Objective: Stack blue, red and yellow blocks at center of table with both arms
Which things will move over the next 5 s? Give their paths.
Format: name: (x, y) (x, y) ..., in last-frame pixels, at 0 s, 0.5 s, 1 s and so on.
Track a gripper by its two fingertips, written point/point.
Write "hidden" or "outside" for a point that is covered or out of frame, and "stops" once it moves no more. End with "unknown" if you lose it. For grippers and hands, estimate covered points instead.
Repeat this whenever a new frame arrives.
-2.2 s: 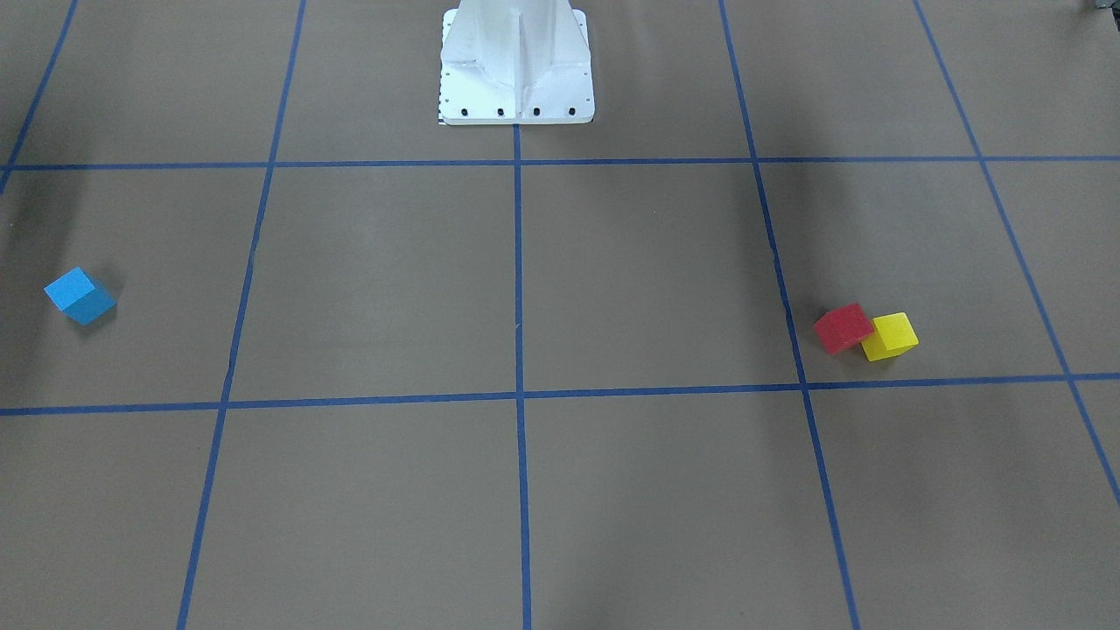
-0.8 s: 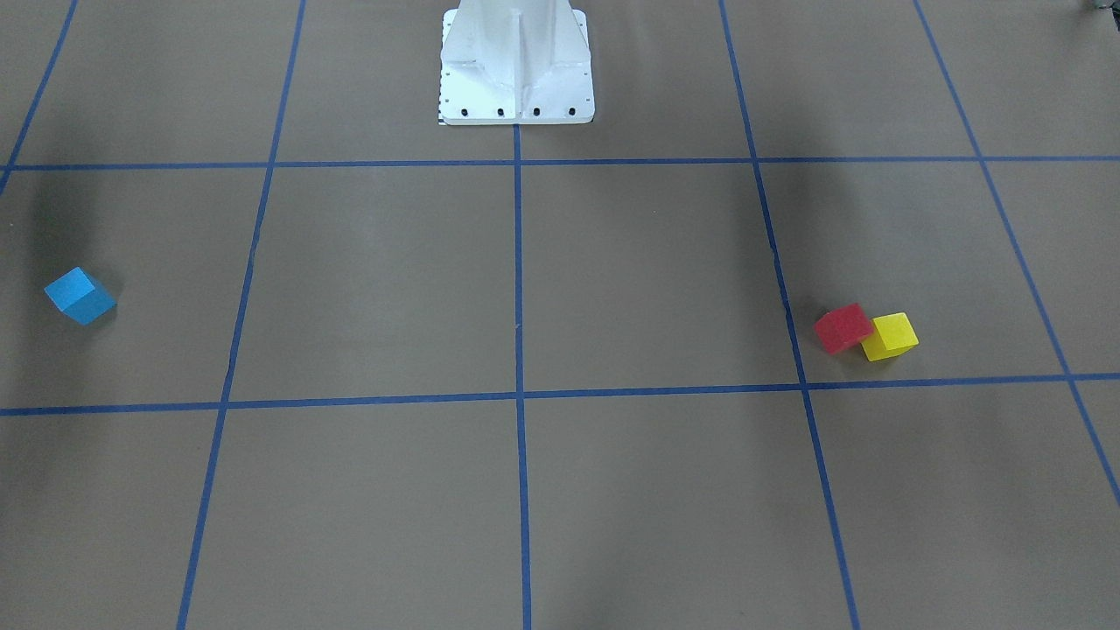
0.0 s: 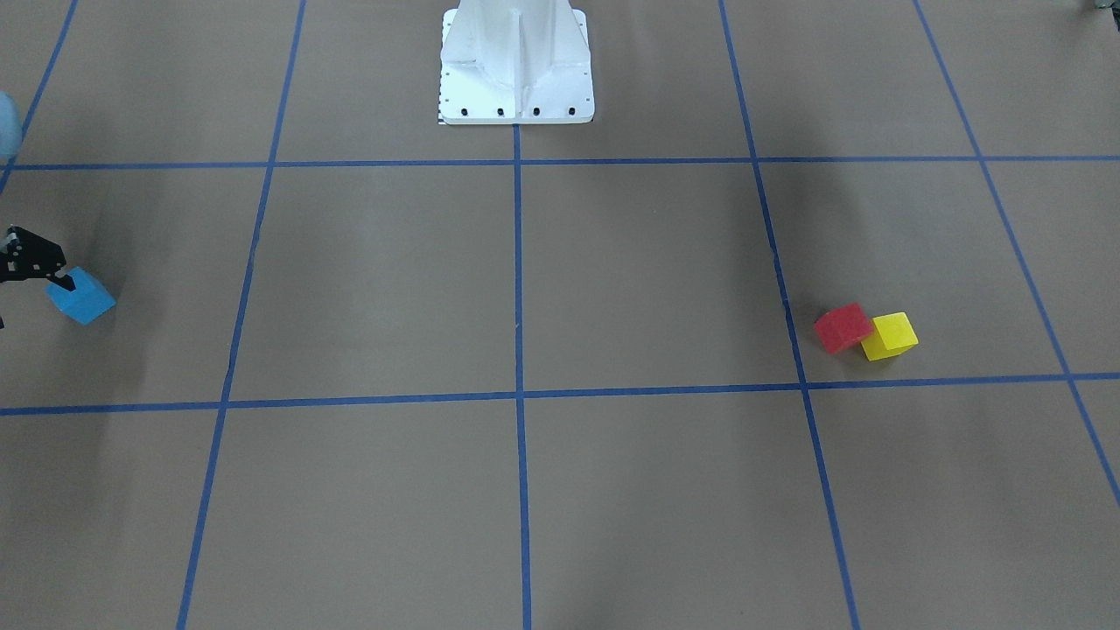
blue block: (81, 296) (81, 296) (81, 296) (103, 315) (131, 337) (158, 360) (292, 352) (440, 341) (521, 334) stops
robot's right gripper: (67, 283)/(0, 318) (90, 268)/(29, 302) (105, 265)/(47, 297) (106, 276)/(54, 304) (104, 299)/(68, 319) (167, 341)/(123, 359) (381, 342)/(338, 345) (516, 337)/(476, 337) (540, 332)/(503, 333) (536, 329)/(499, 330) (549, 329)/(487, 332)

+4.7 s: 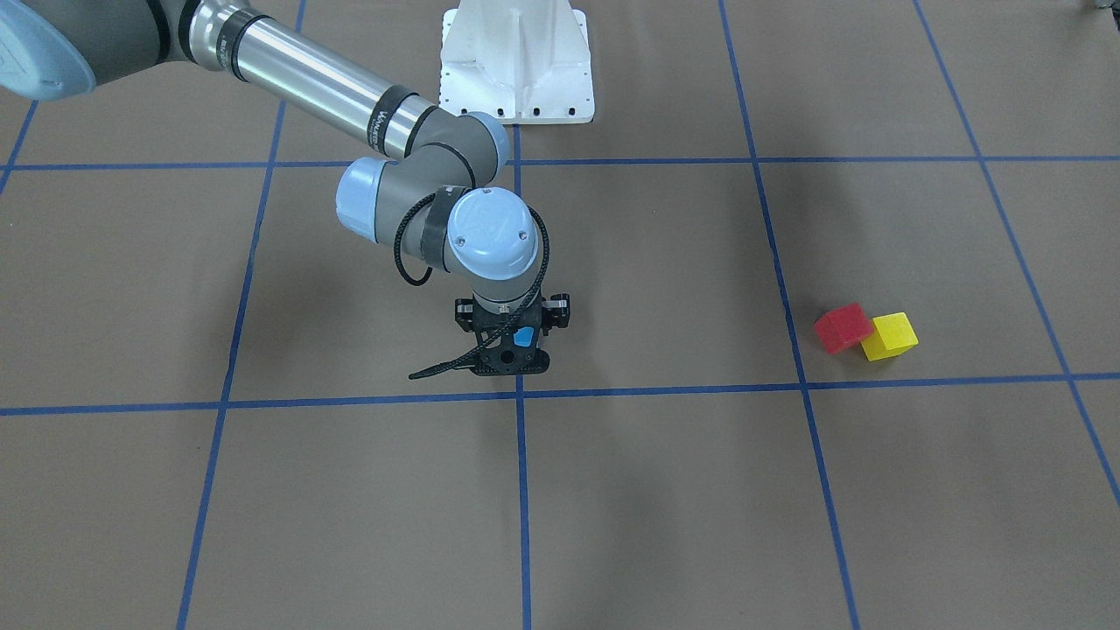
robot's left gripper: outside outside outside/(1080, 250) (984, 258)/(922, 270) (888, 288)/(835, 305) (864, 303)/(812, 321) (861, 303)/(808, 318) (864, 305)/(810, 319) (861, 312)/(808, 326) (860, 317)/(807, 331) (862, 322)/(812, 334)
robot's right gripper: (538, 329)/(497, 331) (549, 333)/(485, 337) (505, 353)/(435, 354) (415, 377)/(341, 384) (386, 389)/(311, 397) (375, 393)/(300, 399) stops

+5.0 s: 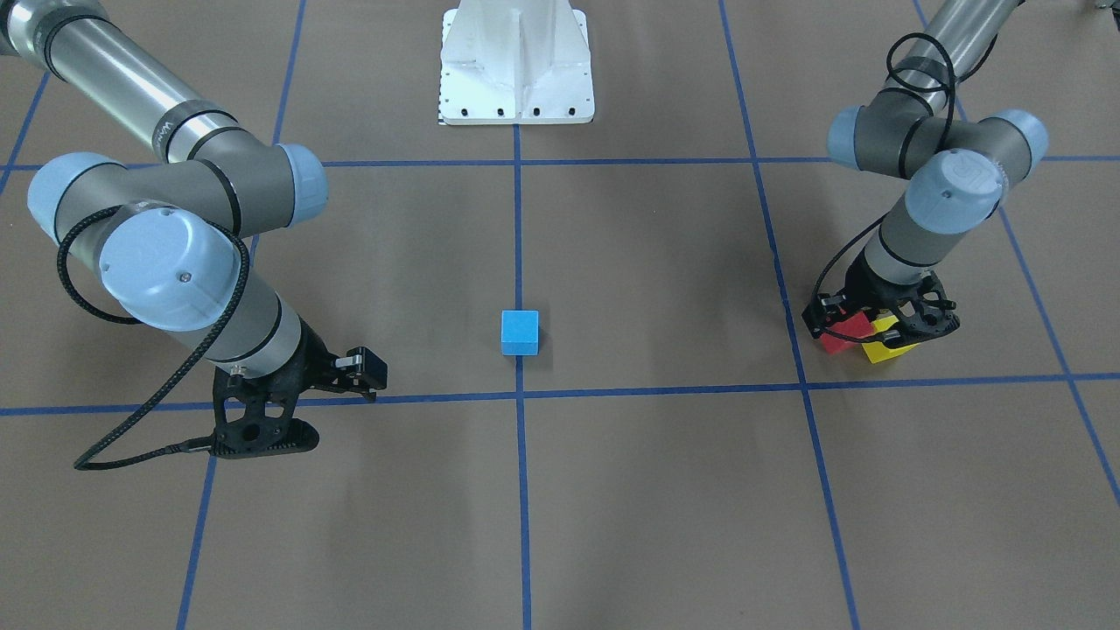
red block: (843, 327) (834, 325) (824, 322) (771, 321) (638, 319) (580, 309) (544, 313) (525, 319) (516, 324) stops
robot's left gripper: (862, 321)/(812, 334) (861, 327)/(822, 336) (872, 322)/(837, 330) (805, 318)/(765, 325) (651, 320)/(609, 320) (596, 308)/(556, 302) (563, 317)/(524, 311) (541, 323)/(502, 318) (535, 326)/(496, 322) (536, 326)/(498, 323) (549, 325)/(484, 318)
robot's right gripper: (368, 391)/(294, 399) (365, 391)/(291, 399) (365, 391)/(291, 398) (362, 390)/(288, 398) (340, 398)/(264, 404) (267, 408)/(189, 410) (156, 414)/(74, 420) (116, 408)/(34, 416) stops

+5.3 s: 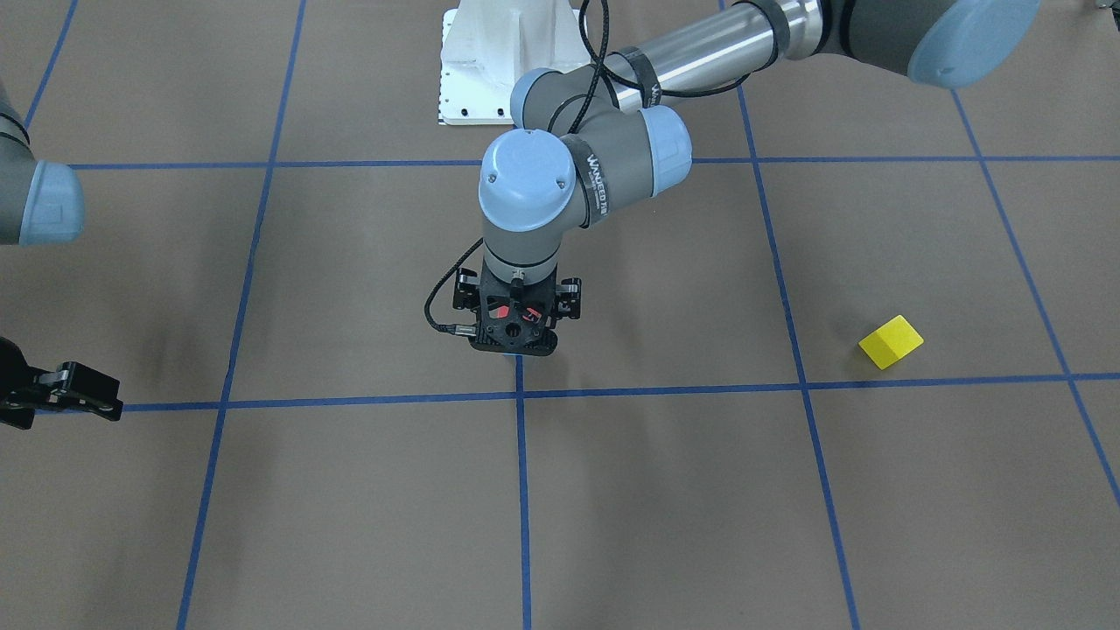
robot's left gripper: (548, 324)/(482, 317) (605, 298)/(530, 292) (853, 305)/(780, 311) (958, 313)/(897, 335) (961, 361)/(913, 388) (949, 353)/(901, 379) (934, 331)/(886, 355) (920, 326)/(872, 348) (910, 326)/(861, 348) (911, 326)/(863, 347) (902, 333)/(873, 345)

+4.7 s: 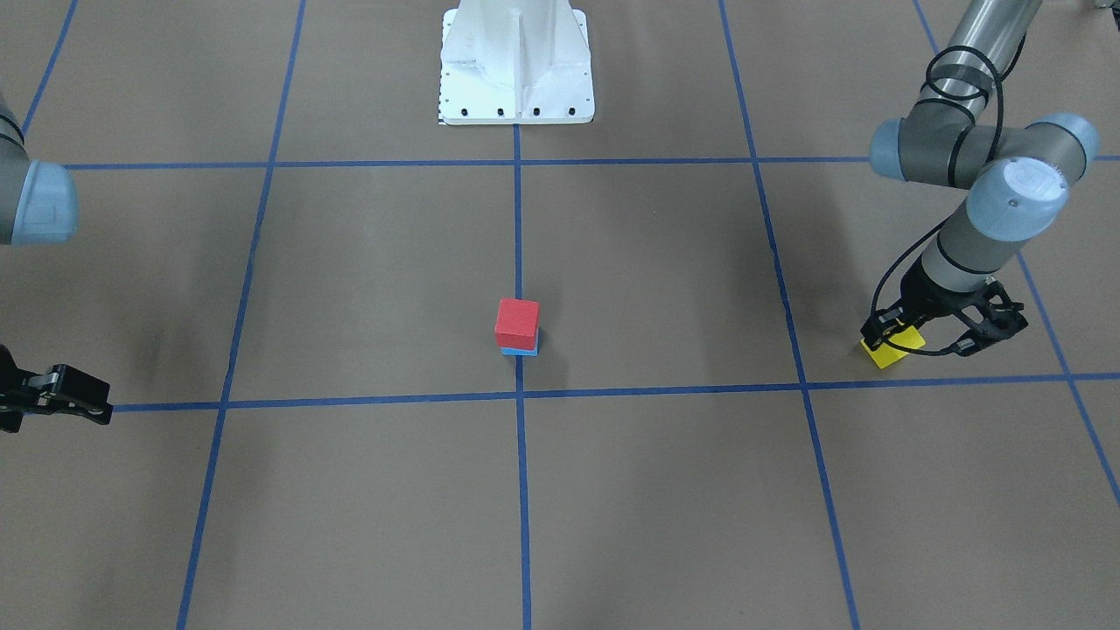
yellow block: (891, 341) (857, 330) (810, 319) (651, 304) (527, 294) (521, 302) stops
robot's left gripper: (908, 329)/(868, 347) (909, 327)/(878, 339) (809, 308)/(768, 313) (624, 267)/(583, 263) (547, 294)/(505, 289) (540, 302)/(500, 298) stops
robot's right gripper: (102, 411)/(19, 418) (102, 411)/(19, 418) (99, 410)/(17, 416) (88, 408)/(6, 415) (78, 410)/outside stops

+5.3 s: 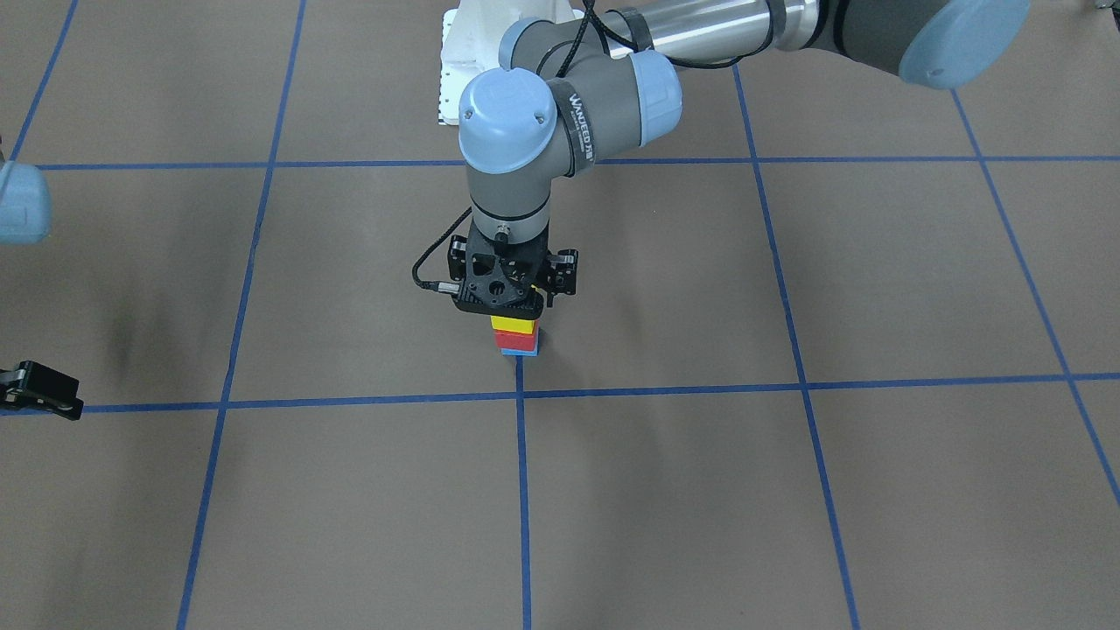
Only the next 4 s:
robot's left gripper: (544, 303)/(484, 294) (558, 305)/(487, 296) (733, 296)/(652, 284) (1065, 285)/(977, 276) outside outside outside outside outside
robot's right gripper: (72, 406)/outside (68, 407)/outside (51, 412)/outside (5, 415)/outside outside outside outside outside outside

